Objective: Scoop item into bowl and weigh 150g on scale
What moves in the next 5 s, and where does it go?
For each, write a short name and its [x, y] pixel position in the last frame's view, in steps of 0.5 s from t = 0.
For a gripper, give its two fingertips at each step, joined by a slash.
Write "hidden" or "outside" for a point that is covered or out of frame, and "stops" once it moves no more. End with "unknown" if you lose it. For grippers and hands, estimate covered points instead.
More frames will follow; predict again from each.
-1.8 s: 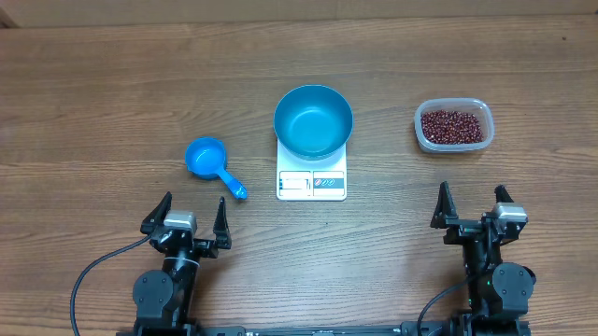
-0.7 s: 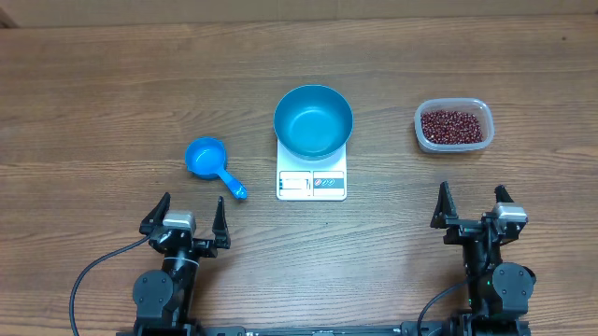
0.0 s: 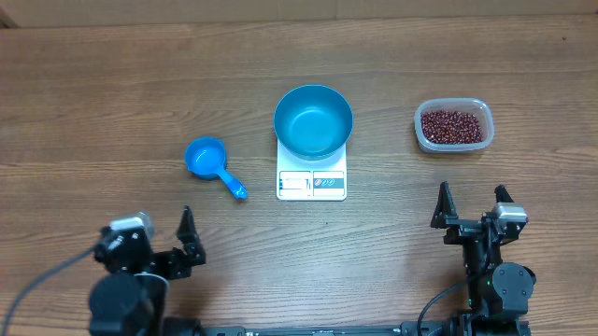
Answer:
blue measuring scoop: [211, 163] [211, 163] [211, 163] [211, 166] [211, 168] [211, 170] [211, 142] [261, 129] [323, 117] [343, 120] [339, 131]
robot's left gripper: [132, 219]/[188, 209] [153, 167]/[209, 160] [161, 182]/[198, 152] [179, 185]/[204, 156] [195, 183]/[209, 166] [196, 178]/[196, 178] [191, 159]/[191, 159] [255, 128]/[255, 128] [331, 121]/[331, 121] [340, 137]/[340, 137] [341, 147]/[341, 147]
robot's right gripper: [445, 185]/[496, 187] [445, 185]/[496, 187] [445, 185]/[496, 187] [445, 185]/[496, 187] [445, 185]/[496, 187] [445, 185]/[496, 187] [424, 190]/[431, 192] [418, 182]/[423, 191] [381, 168]/[393, 162] [364, 167]/[387, 155] [362, 168]/[380, 158]

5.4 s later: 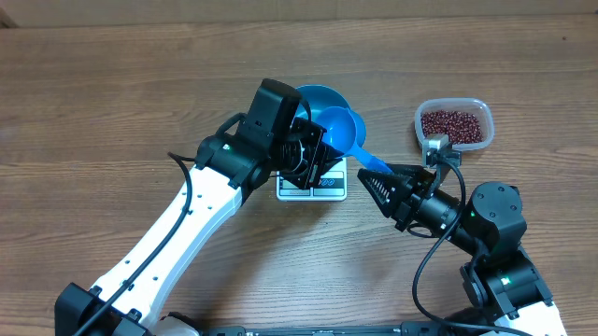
robot's right gripper: [361, 172]/[369, 166] [360, 176]/[367, 171] [361, 174]/[369, 169] [363, 175]/[364, 174] [363, 175]/[363, 175] [356, 179]/[364, 179] [359, 178]/[362, 178] [361, 174]/[364, 175] stops

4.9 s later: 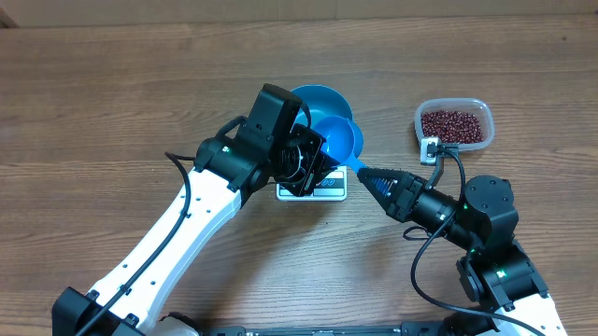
blue measuring scoop: [345, 147] [369, 141] [394, 135] [420, 126] [449, 111] hidden hidden hidden hidden hidden [471, 105]
robot's left gripper: [336, 164]/[336, 163] [330, 171]/[343, 144] [261, 116]/[275, 90] [237, 108]/[258, 88] [224, 122]/[251, 101] [177, 135]/[216, 106] [162, 138]/[203, 108] [162, 139]/[203, 108] [233, 164]/[233, 164] [296, 181]/[296, 181] [311, 183]/[311, 183]
robot's right gripper: [361, 173]/[361, 173] [357, 178]/[358, 178] [398, 169]/[398, 169] [419, 174]/[420, 174] [449, 133]/[449, 133] [474, 122]/[474, 122] [466, 129]/[466, 129] [476, 113]/[476, 113] [489, 120]/[489, 120] [473, 121]/[473, 121] [471, 121]/[472, 121]

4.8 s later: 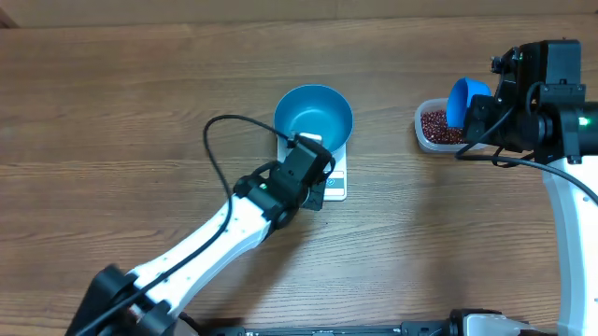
blue measuring scoop: [471, 105] [471, 105] [471, 105] [471, 105] [471, 105] [470, 105] [468, 105] [468, 105] [468, 105] [465, 108] [458, 111]
robot's left gripper: [307, 179]/[307, 179] [314, 182]/[314, 182] [317, 180]/[317, 180] [318, 180]/[318, 180] [318, 180]/[318, 180] [319, 179]/[319, 179] [319, 180]/[319, 180] [311, 181]/[321, 184] [316, 167]/[326, 171] [243, 142]/[294, 149] [228, 150]/[277, 155]
robot's right gripper: [472, 121]/[472, 121] [471, 121]/[472, 121] [472, 121]/[472, 121] [471, 121]/[472, 121] [472, 121]/[472, 121] [470, 121]/[471, 121] [469, 121]/[470, 121] [470, 121]/[470, 121] [470, 121]/[470, 121] [468, 125]/[468, 125] [460, 128]/[460, 128]

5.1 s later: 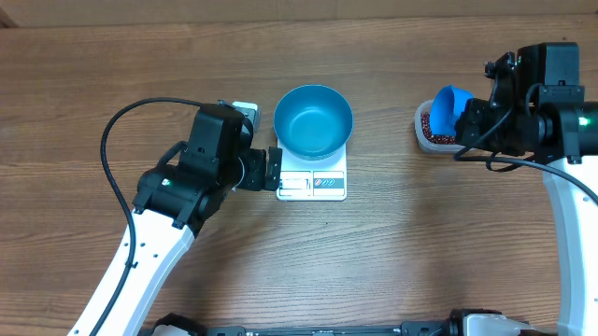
blue measuring scoop: [456, 112] [456, 112] [456, 112] [456, 112] [456, 112] [457, 112] [465, 110] [482, 101] hidden hidden hidden
robot's left gripper: [231, 151]/[279, 159] [229, 174]/[274, 199] [235, 166]/[275, 199] [236, 156]/[274, 192] stops
robot's right gripper: [460, 128]/[460, 128] [460, 128]/[460, 128] [460, 128]/[460, 128] [460, 128]/[460, 128] [460, 128]/[460, 128] [460, 128]/[460, 128] [472, 127]/[472, 127] [474, 110]/[474, 110] [472, 118]/[472, 118] [466, 127]/[466, 127] [448, 133]/[448, 133]

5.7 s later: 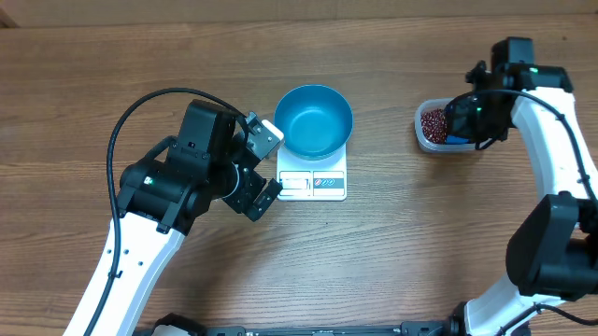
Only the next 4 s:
blue measuring scoop: [462, 126] [464, 125] [466, 124] [474, 122] [473, 120] [465, 113] [428, 106] [374, 108] [336, 111]
robot's right gripper: [453, 132]/[453, 132] [460, 130]/[460, 130] [473, 128]/[473, 129] [490, 128]/[490, 128] [491, 130]/[491, 130] [488, 123]/[488, 123] [448, 116]/[448, 116] [403, 116]/[403, 116] [357, 122]/[357, 122]

